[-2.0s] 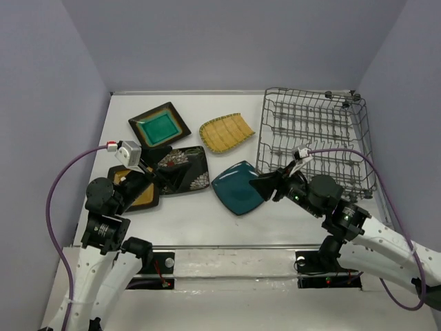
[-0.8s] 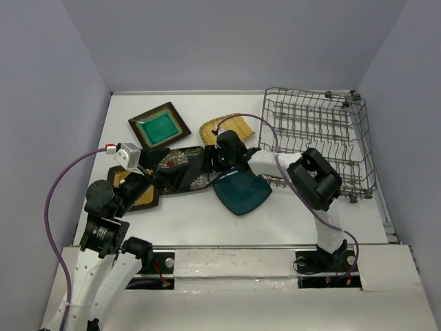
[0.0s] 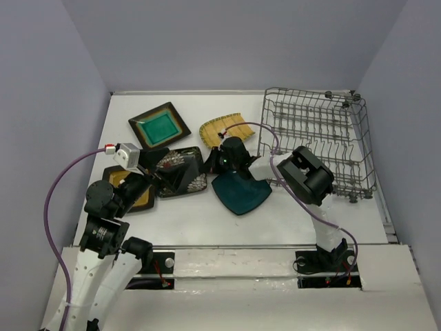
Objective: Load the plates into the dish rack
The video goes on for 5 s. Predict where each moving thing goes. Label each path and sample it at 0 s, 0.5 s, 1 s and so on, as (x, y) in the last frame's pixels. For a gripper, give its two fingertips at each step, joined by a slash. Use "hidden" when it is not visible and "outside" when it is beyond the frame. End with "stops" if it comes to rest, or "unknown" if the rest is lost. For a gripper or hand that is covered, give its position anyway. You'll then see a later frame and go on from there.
black floral square plate: (180, 172) (195, 164) (245, 146) (310, 134) (357, 124) (354, 127) (350, 132) stops
robot's left gripper: (170, 148)/(189, 161) (169, 148)/(189, 160) (169, 155)/(188, 172) (165, 165)/(182, 186) (164, 169)/(182, 189) (165, 169)/(182, 190) (165, 168)/(183, 189) (165, 167)/(183, 187) (171, 160)/(192, 171) (207, 179)/(220, 181) (212, 190)/(227, 188)
robot's right gripper: (200, 171)/(200, 171) (211, 162)/(211, 162) (287, 112)/(287, 112) (375, 111)/(375, 111) (378, 111)/(378, 111) (372, 114)/(372, 114) (365, 122)/(366, 122) (358, 120)/(374, 119) (339, 90)/(364, 95) (309, 113)/(330, 118) (290, 144)/(306, 145)

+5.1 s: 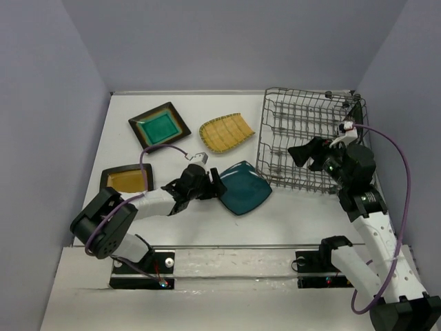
dark teal plate: (241, 188) (241, 189) (233, 190) (220, 186) (219, 176) (222, 172) (225, 166) (256, 128) (308, 116) (327, 122) (332, 125)
robot's left gripper: (212, 189)/(226, 187) (218, 180)/(220, 179) (206, 180)/(206, 179) (196, 175)/(196, 175) (191, 161)/(191, 161) (195, 154)/(195, 154) (190, 148)/(197, 149) (170, 148)/(189, 152) (183, 167)/(201, 175) (182, 172)/(201, 180) (180, 171)/(200, 179)
robot's right gripper: (288, 148)/(304, 148) (285, 149)/(299, 150) (280, 152)/(293, 152) (245, 169)/(255, 164) (235, 164)/(244, 159) (232, 169)/(238, 164) (233, 171)/(233, 171) (272, 124)/(274, 124) (322, 118)/(325, 119) (339, 123)/(341, 123) (337, 126)/(339, 126)

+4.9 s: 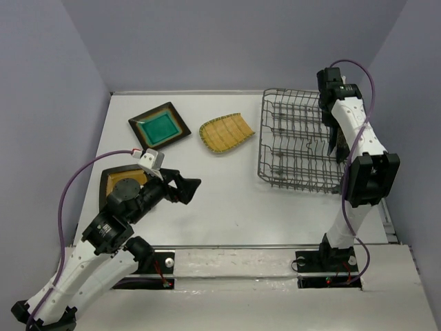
dark teal plate: (333, 124) (329, 128) (329, 129) (324, 126) (329, 127) (332, 129) stops
robot's left gripper: (180, 171)/(200, 179) (180, 171)/(200, 179) (181, 171)/(201, 179) (184, 172)/(205, 179) (185, 172)/(206, 178) (192, 172)/(212, 177) (200, 165)/(220, 168) (205, 157)/(224, 153) (191, 152)/(206, 142) (206, 146)/(213, 142) (208, 146)/(209, 146)
robot's right gripper: (338, 126)/(340, 126) (334, 130)/(336, 130) (333, 130)/(335, 130) (324, 129)/(339, 128) (333, 124)/(340, 125) (335, 122)/(347, 123) (334, 118)/(347, 121) (330, 104)/(348, 109) (298, 138)/(309, 137) (295, 148)/(304, 142) (289, 147)/(296, 143)

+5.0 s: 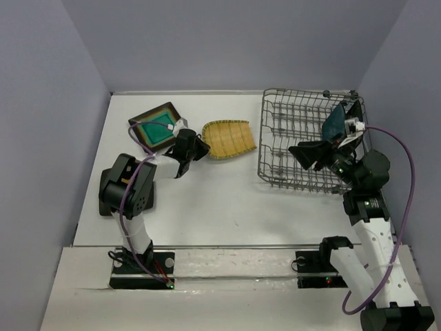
yellow bamboo-pattern plate: (228, 139) (214, 144) (224, 172) (230, 178) (231, 166) hidden hidden hidden hidden (323, 127) (327, 123)
robot's left gripper: (208, 146)/(208, 146) (191, 148)/(192, 147) (199, 163)/(199, 163) (207, 169)/(207, 170) (194, 155)/(212, 166) (187, 157)/(206, 167) stops
robot's right gripper: (289, 147)/(296, 143) (242, 156)/(253, 147) (233, 147)/(244, 132) (218, 175)/(222, 161) (224, 156)/(226, 155) (321, 103)/(324, 104) (342, 100)/(344, 101) (338, 110)/(341, 111) (334, 119)/(337, 119) (337, 124)/(340, 125) (344, 119)/(346, 120)

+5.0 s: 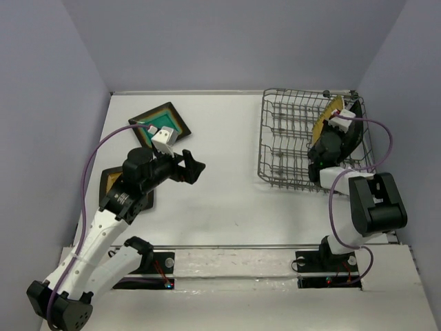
robot's left gripper: (184, 157)/(204, 164) (185, 157)/(205, 165) (185, 157)/(205, 165) (185, 157)/(205, 164) (184, 157)/(204, 164) (184, 157)/(204, 164) (175, 154)/(196, 158) (148, 150)/(170, 144) (128, 158)/(139, 141) (129, 144)/(138, 129) (137, 141)/(145, 130)
robot's right gripper: (343, 119)/(346, 121) (339, 123)/(342, 124) (339, 123)/(341, 124) (341, 120)/(344, 121) (336, 121)/(339, 122) (328, 120)/(347, 130) (321, 102)/(342, 115) (214, 139)/(231, 137) (201, 162)/(215, 155) (206, 165)/(220, 155) (208, 170)/(220, 160)

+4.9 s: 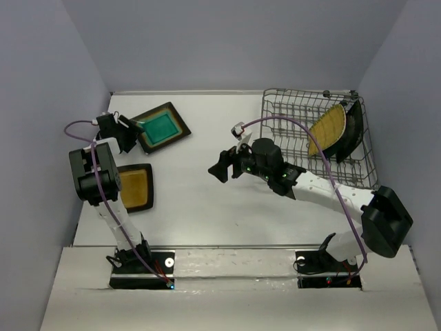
green square plate with dark rim: (160, 128) (163, 124) (168, 120) (177, 114) (206, 128) (227, 143) (233, 147) (259, 131) (300, 123) (315, 114) (313, 115)
robot's left gripper: (135, 141)/(144, 129) (146, 133)/(146, 132) (147, 127)/(147, 127) (154, 121)/(154, 121) (183, 128)/(183, 128) (200, 135)/(200, 135) (203, 136)/(206, 136) (193, 132)/(205, 136) (173, 139)/(192, 145) (176, 143)/(195, 150) (176, 144)/(195, 150)
robot's right gripper: (208, 170)/(220, 160) (209, 172)/(221, 162) (210, 167)/(224, 160) (213, 164)/(229, 160) (239, 135)/(256, 132) (238, 148)/(251, 143) (247, 146)/(248, 146) (270, 138)/(271, 138) (310, 126)/(312, 127) (325, 119)/(327, 120) (321, 119)/(323, 120)

